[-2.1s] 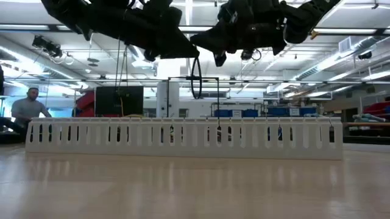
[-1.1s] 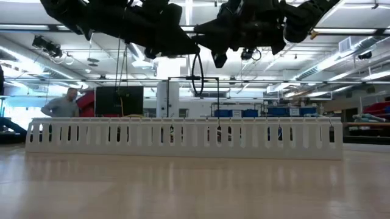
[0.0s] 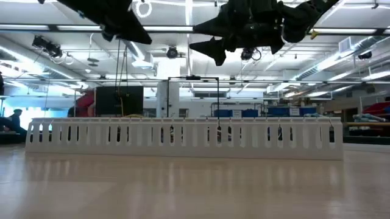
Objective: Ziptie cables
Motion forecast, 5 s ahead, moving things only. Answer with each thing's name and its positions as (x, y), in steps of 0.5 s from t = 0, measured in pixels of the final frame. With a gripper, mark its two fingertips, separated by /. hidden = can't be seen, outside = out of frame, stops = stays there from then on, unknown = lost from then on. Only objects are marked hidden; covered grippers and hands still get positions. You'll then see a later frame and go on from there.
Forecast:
black zip tie: hidden hidden hidden hidden hidden (174, 115) (177, 83) (180, 46) (181, 33) (192, 52) hidden
left gripper: (151, 43)/(149, 40) (148, 46)/(146, 43) (145, 49)/(143, 46) (144, 50)/(142, 47) (145, 49)/(143, 47) (146, 47)/(144, 44) (147, 27)/(144, 23) (156, 8)/(150, 6) (165, 10)/(156, 10) (180, 14)/(172, 14) (184, 0)/(176, 0)
right gripper: (193, 29)/(189, 46) (184, 66)/(184, 78) (176, 104)/(179, 110) (177, 122)/(187, 129) (186, 126)/(191, 128) (177, 115)/(181, 117) (182, 78)/(184, 80) (187, 41)/(190, 43) (185, 22)/(188, 24) (185, 23)/(188, 26) (201, 58)/(204, 61)

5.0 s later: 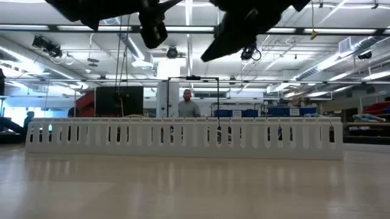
black zip tie: hidden hidden hidden hidden (206, 74) (210, 46) (215, 11) hidden hidden hidden hidden
left gripper: (184, 0)/(176, 0) (174, 0)/(167, 0) (177, 0)/(167, 0) (178, 3)/(159, 0) (178, 4)/(157, 0) (180, 12)/(166, 4) (182, 23)/(177, 9) (178, 12)/(174, 5) (174, 0)/(169, 0) stops
right gripper: (201, 58)/(204, 61) (199, 120)/(207, 123) (208, 131)/(218, 133) (213, 135)/(218, 136) (192, 87)/(196, 89) (194, 45)/(197, 47) (202, 8)/(206, 8) outside outside outside outside

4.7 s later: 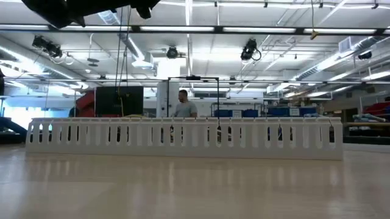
black zip tie: hidden hidden hidden (188, 3) (187, 5) (188, 10) (189, 17) (189, 17) (176, 21) (160, 25) (144, 29)
left gripper: (174, 0)/(170, 0) (172, 0)/(169, 0) (175, 0)/(174, 0) (181, 0)/(180, 0) (187, 0)/(186, 0) (190, 1)/(188, 0) (193, 3)/(191, 1) (193, 3)/(191, 1) (181, 10)/(180, 7) (167, 18)/(166, 15) (154, 26)/(152, 23)
right gripper: outside outside outside (191, 0)/(193, 0) (191, 0)/(193, 0) (190, 1)/(192, 2) (189, 2)/(190, 4) (187, 1)/(189, 4) (184, 15)/(188, 19) (181, 31)/(187, 38) (178, 48)/(185, 57)

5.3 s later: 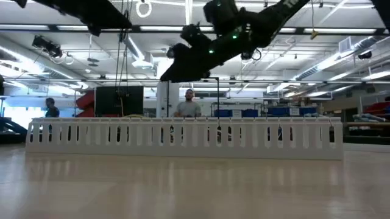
black zip tie: (123, 32) (123, 45) (122, 47) (122, 44) (123, 42) (101, 37) (98, 34) (105, 34) (120, 47) (131, 50) (142, 51)
bundle of multicolored cables: (177, 129) (177, 129) (177, 129) (170, 121) (163, 114) (196, 101) (239, 65) (287, 37) (211, 75) (196, 83) (195, 83)
left gripper: (132, 27)/(130, 24) (130, 44)/(128, 41) (127, 47)/(126, 44) (129, 43)/(127, 40) (130, 40)/(128, 37) (109, 36)/(107, 33) (106, 34)/(104, 31) (112, 32)/(110, 29) (122, 41)/(120, 38) (132, 44)/(130, 41) (143, 44)/(140, 41)
right gripper: (160, 78)/(172, 82) (121, 111)/(135, 114) (119, 120)/(132, 123) (131, 109)/(139, 112) (142, 99)/(145, 101) (181, 81)/(184, 82) (232, 29)/(235, 30) (267, 6)/(270, 6) (200, 36)/(203, 39) (184, 43)/(187, 46) (180, 44)/(183, 47)

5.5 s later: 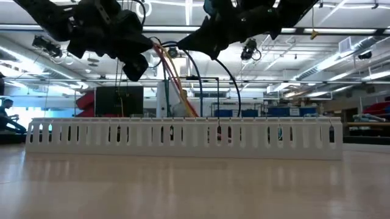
black zip tie: (152, 52) (151, 60) (149, 68) (141, 83) (132, 98) (125, 105) stops
bundle of multicolored cables: (194, 84) (190, 92) (186, 99) (177, 113) (169, 125) (168, 128) stops
left gripper: (153, 45)/(151, 42) (150, 55)/(147, 53) (147, 65)/(144, 63) (137, 85)/(134, 84) (126, 104)/(122, 105) (118, 114)/(114, 114) stops
right gripper: (177, 44)/(179, 47) (171, 53)/(174, 56) (166, 61)/(169, 65) (163, 62)/(166, 69) (161, 56)/(163, 65) (157, 49)/(157, 56) (158, 54)/(159, 60) (149, 85)/(151, 88) (155, 84)/(158, 89) (160, 83)/(166, 90) (149, 76)/(154, 82)

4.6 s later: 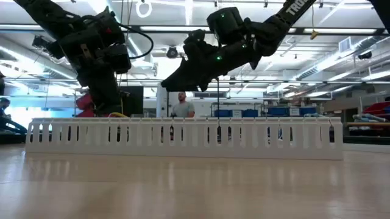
black zip tie: (124, 105) (124, 104) (124, 103) (125, 101) (127, 98) (127, 97) (127, 97) (127, 98) (128, 106) hidden hidden
left gripper: (118, 114)/(113, 114) (118, 112)/(114, 112) (119, 111)/(115, 111) (121, 108)/(117, 108) (124, 104)/(120, 104) (125, 103)/(121, 103) (125, 103)/(121, 103) (125, 104)/(120, 104) (128, 112)/(121, 111) (128, 106)/(120, 106) (127, 101)/(118, 100)
right gripper: (161, 83)/(167, 90) (146, 74)/(151, 80) (131, 65)/(134, 70) (128, 65)/(130, 69) (131, 71)/(135, 75) (125, 84)/(128, 88) (123, 86)/(126, 90) (124, 88)/(126, 91) (130, 96)/(131, 98) (137, 95)/(139, 98) (141, 94)/(143, 97)

